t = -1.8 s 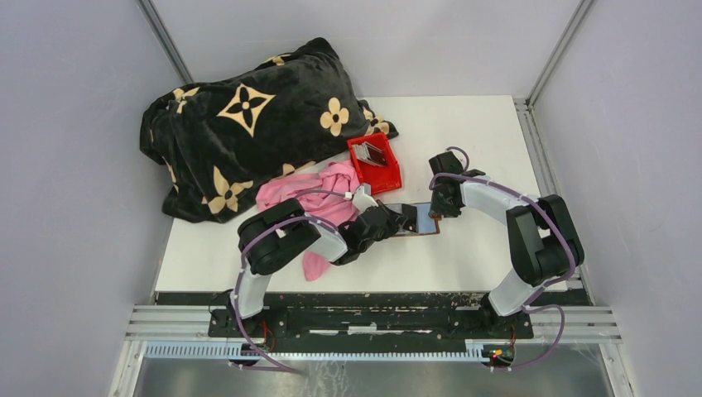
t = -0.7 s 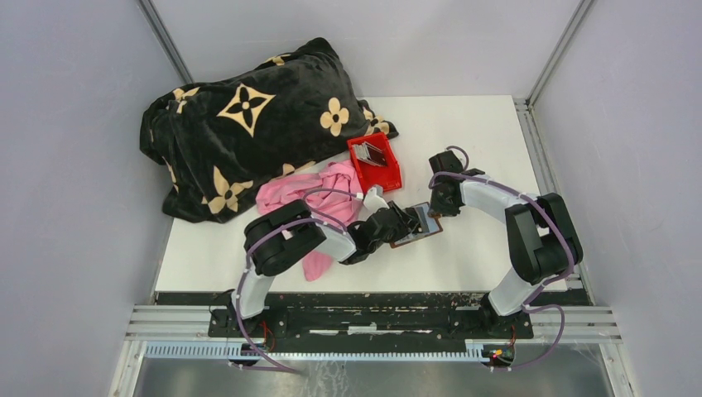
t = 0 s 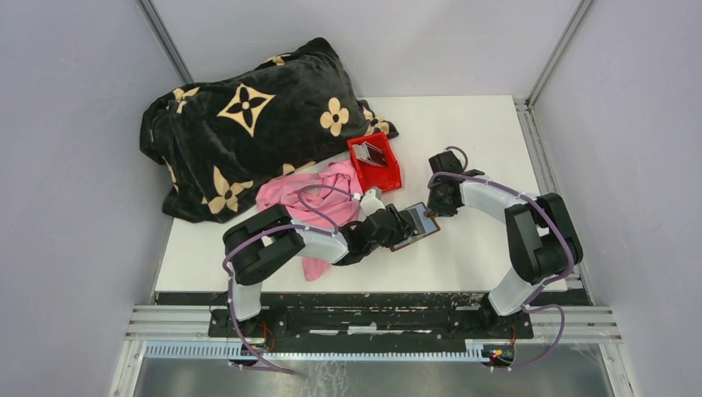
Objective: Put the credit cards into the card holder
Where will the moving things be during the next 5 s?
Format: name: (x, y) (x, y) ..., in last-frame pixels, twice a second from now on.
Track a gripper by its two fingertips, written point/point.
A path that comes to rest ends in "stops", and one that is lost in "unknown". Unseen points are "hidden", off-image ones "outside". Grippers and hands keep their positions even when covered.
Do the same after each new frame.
robot's left gripper: (404, 231)/(413, 227) (399, 230)/(405, 228) (396, 228)/(397, 228) (397, 224)/(397, 224) (402, 223)/(402, 223) (404, 223)/(404, 223) (406, 223)/(406, 223) (409, 223)/(409, 223) (411, 221)/(411, 221) (411, 221)/(411, 221) (409, 215)/(409, 215)

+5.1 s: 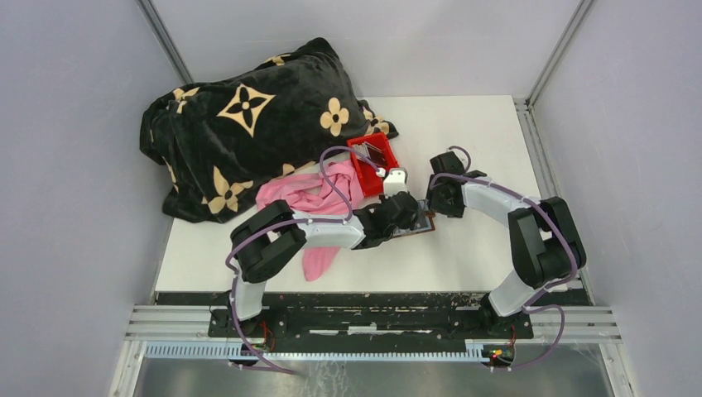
robot's left gripper: (410, 210)/(410, 210) (393, 209)/(394, 209) (364, 217)/(375, 217) (365, 220)/(376, 219) (365, 221)/(376, 221) (358, 220)/(369, 220) (349, 216)/(361, 214) (340, 207)/(352, 206) (332, 200)/(344, 198) (329, 196)/(340, 194) (328, 195)/(339, 193)
robot's right gripper: (430, 210)/(448, 214) (429, 204)/(449, 208) (422, 209)/(442, 210) (426, 209)/(444, 209) (434, 203)/(448, 202) (439, 203)/(453, 202) (445, 202)/(460, 202) (428, 169)/(446, 169) (368, 139)/(386, 136) (362, 149)/(378, 147) (361, 157)/(377, 155)

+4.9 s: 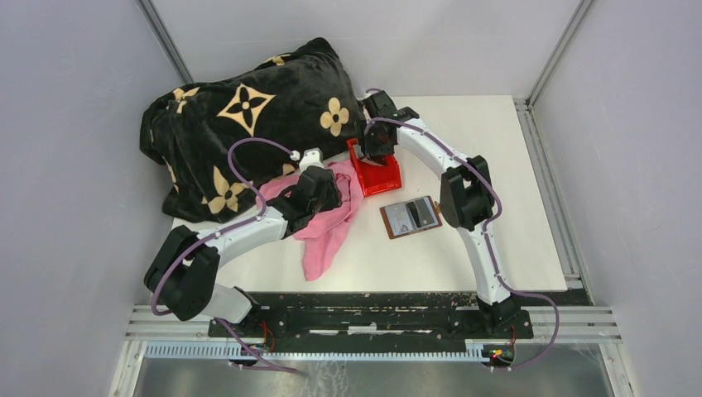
black credit card: (376, 154) (375, 154) (375, 152) (375, 151) (376, 150) (379, 149) (382, 147) (383, 147) (388, 145) (393, 143) (394, 143)
red plastic bin: (374, 163) (372, 162) (372, 162) (373, 162) (374, 162) (377, 161) (380, 160) (380, 160) (385, 159) (389, 158) (390, 157)
robot's right gripper: (361, 157)/(377, 155) (361, 155)/(374, 156) (362, 154)/(373, 154) (367, 143)/(378, 144) (367, 145)/(380, 145) (372, 143)/(384, 144) (376, 141)/(389, 142) (380, 139)/(392, 140) (385, 138)/(396, 138) (397, 138)/(404, 138) (403, 139)/(403, 139)

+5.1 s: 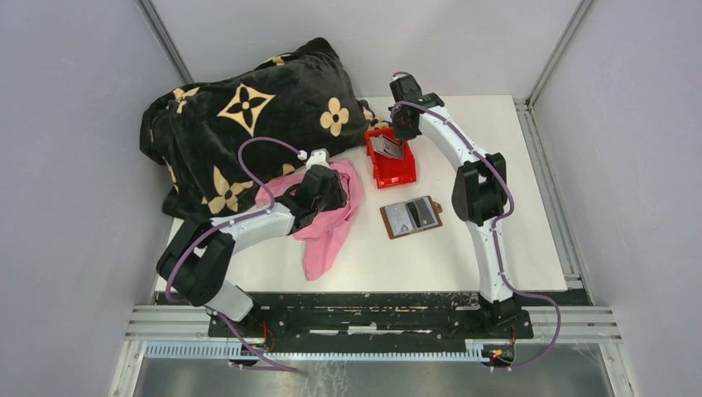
black credit card: (395, 143) (401, 137) (406, 166) (402, 193) (393, 204) (383, 214) (379, 218) (383, 210) (381, 192) (376, 180) (376, 178)
robot's left gripper: (335, 196)/(345, 194) (336, 190)/(347, 188) (352, 183)/(369, 184) (373, 196)/(384, 200) (382, 207)/(388, 212) (381, 210)/(384, 213) (380, 214)/(380, 214) (384, 207)/(384, 207) (379, 185)/(379, 185) (370, 174)/(370, 174) (373, 172)/(373, 172)
robot's right gripper: (402, 139)/(402, 139) (402, 131)/(402, 131) (412, 161)/(412, 161) (407, 204)/(407, 204) (400, 212)/(400, 212) (393, 210)/(393, 210) (387, 208)/(387, 208) (388, 192)/(396, 196) (429, 122)/(462, 122) (433, 104)/(459, 106) (403, 160)/(417, 166)

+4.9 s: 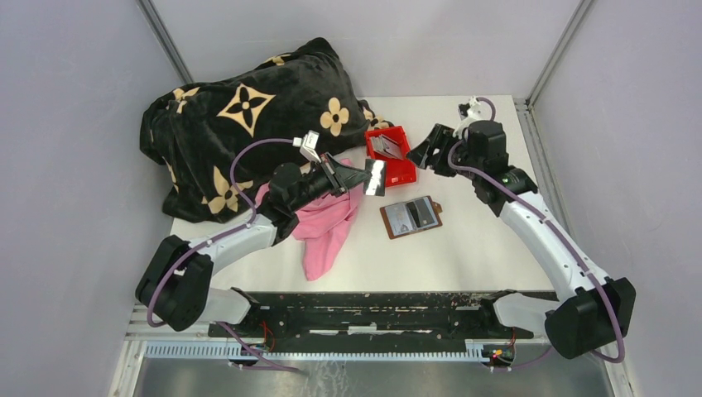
black credit card: (375, 178) (378, 178) (381, 178) (384, 177) (394, 176) (411, 189) (426, 203) (431, 207) stops
robot's left gripper: (371, 173)/(371, 173) (375, 172)/(375, 172) (378, 173)/(378, 173) (382, 172)/(382, 172) (377, 179)/(381, 173) (378, 204)/(386, 201) (390, 222)/(397, 221) (393, 227)/(400, 226) (390, 227)/(397, 226) stops
robot's right gripper: (408, 154)/(425, 158) (396, 164)/(406, 172) (386, 172)/(394, 179) (385, 174)/(385, 175) (388, 174)/(388, 174) (415, 190)/(415, 190) (425, 209)/(425, 209) (433, 206)/(433, 206) stops

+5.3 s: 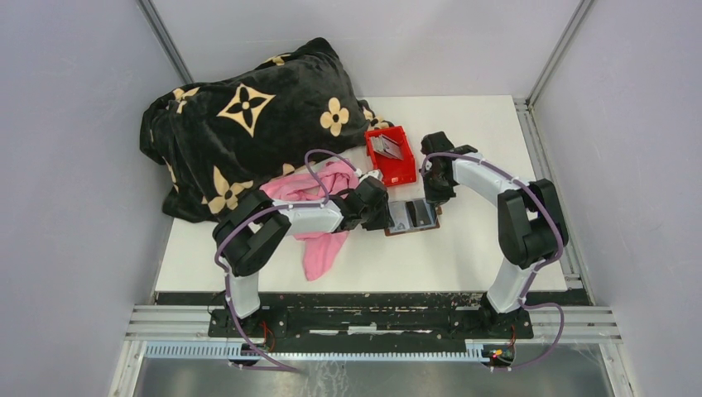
brown card holder: (410, 216) (408, 215) (407, 215) (405, 215) (405, 215) (405, 215) (403, 215) (390, 219) (379, 224) stops
black credit card: (432, 207) (430, 206) (424, 204) (424, 204) (424, 202) (416, 196) (403, 205) (399, 209) (392, 210) (384, 214) (378, 218)
robot's left gripper: (386, 224)/(392, 223) (383, 222)/(389, 221) (382, 222)/(387, 222) (380, 223)/(385, 222) (379, 223)/(384, 223) (379, 223)/(384, 222) (379, 223)/(383, 223) (363, 227)/(370, 226) (352, 230)/(362, 229) stops
robot's right gripper: (433, 206)/(433, 206) (428, 206)/(428, 206) (421, 208)/(421, 208) (421, 211)/(421, 211) (422, 208)/(422, 208) (412, 200)/(412, 200) (400, 205)/(400, 205) (398, 205)/(398, 205) (391, 207)/(391, 207) (381, 215)/(381, 215) (377, 217)/(377, 217)

